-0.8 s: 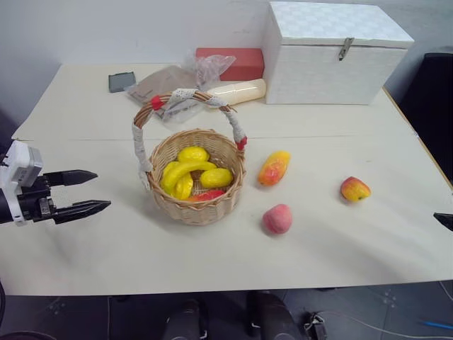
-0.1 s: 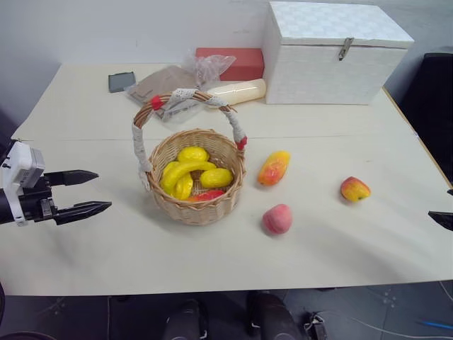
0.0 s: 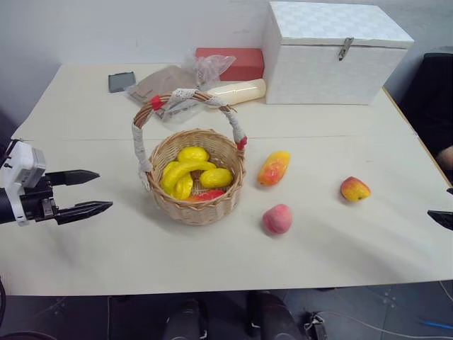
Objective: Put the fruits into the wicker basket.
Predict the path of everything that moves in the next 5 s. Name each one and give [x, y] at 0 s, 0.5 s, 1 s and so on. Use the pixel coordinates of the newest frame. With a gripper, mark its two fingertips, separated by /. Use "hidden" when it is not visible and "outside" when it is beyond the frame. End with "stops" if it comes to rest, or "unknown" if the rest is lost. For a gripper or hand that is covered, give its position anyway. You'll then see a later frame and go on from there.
pink peach: [277, 219] [277, 219] [277, 215] [278, 209] [241, 180] [219, 178] stops
large orange-yellow mango: [273, 168] [273, 168] [273, 168] [273, 168] [273, 168] [273, 168] [273, 168] [269, 165] [263, 174] [231, 172] [190, 168]
left gripper: [100, 175]/[113, 203] [143, 180]/[141, 222] [185, 179]/[177, 224] [200, 173]/[190, 218] [182, 162]/[180, 205] [178, 157]/[179, 201] [197, 158]/[194, 203] [199, 157]/[196, 202] [183, 154]/[184, 195] [159, 149]/[164, 188] [164, 147]/[168, 187]
right gripper: [446, 190]/[427, 212] [374, 175]/[364, 209] [302, 189]/[293, 221] [270, 194]/[262, 220] [233, 166]/[222, 190] [203, 152]/[190, 181] [300, 152]/[287, 187] [274, 153]/[272, 179] [262, 161]/[260, 187] [233, 159]/[227, 188] [201, 140]/[194, 176]

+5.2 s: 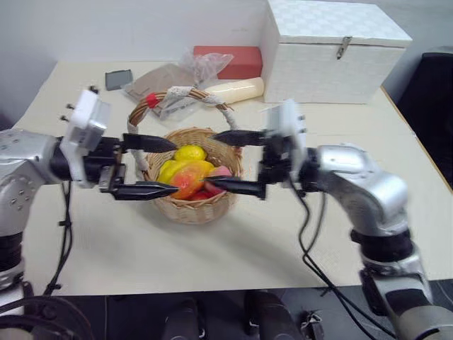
pink peach: [218, 180] [218, 180] [218, 180] [217, 180] [211, 182] [211, 182] [211, 182] [211, 181] [226, 175] [291, 159] [347, 161]
large orange-yellow mango: [190, 179] [190, 179] [190, 179] [188, 180] [180, 181] [180, 181] [180, 181] [181, 181] [196, 174] [266, 148] [327, 141]
small red-yellow mango: hidden [355, 189] [348, 188] [343, 184] [274, 179] [194, 154] [211, 153] [203, 156] [221, 152] [303, 141] [367, 149]
wicker basket: [194, 170] [194, 170] [194, 170] [192, 170] [183, 171] [183, 171] [183, 171] [183, 170] [200, 163] [279, 140] [345, 138]
left gripper: [178, 147]/[180, 188] [226, 162]/[214, 208] [235, 154]/[225, 200] [222, 154]/[215, 199] [182, 154]/[184, 198] [149, 145]/[158, 186] [161, 141]/[168, 182] [162, 140]/[168, 181] [168, 138]/[174, 181] [186, 135]/[189, 177] [200, 136]/[202, 175]
right gripper: [210, 137]/[202, 179] [401, 205]/[375, 226] [377, 184]/[348, 186] [352, 182]/[326, 186] [284, 173]/[261, 189] [207, 149]/[189, 166] [247, 153]/[231, 170] [265, 135]/[243, 153] [247, 119]/[229, 132] [332, 112]/[315, 120] [403, 126]/[387, 131]

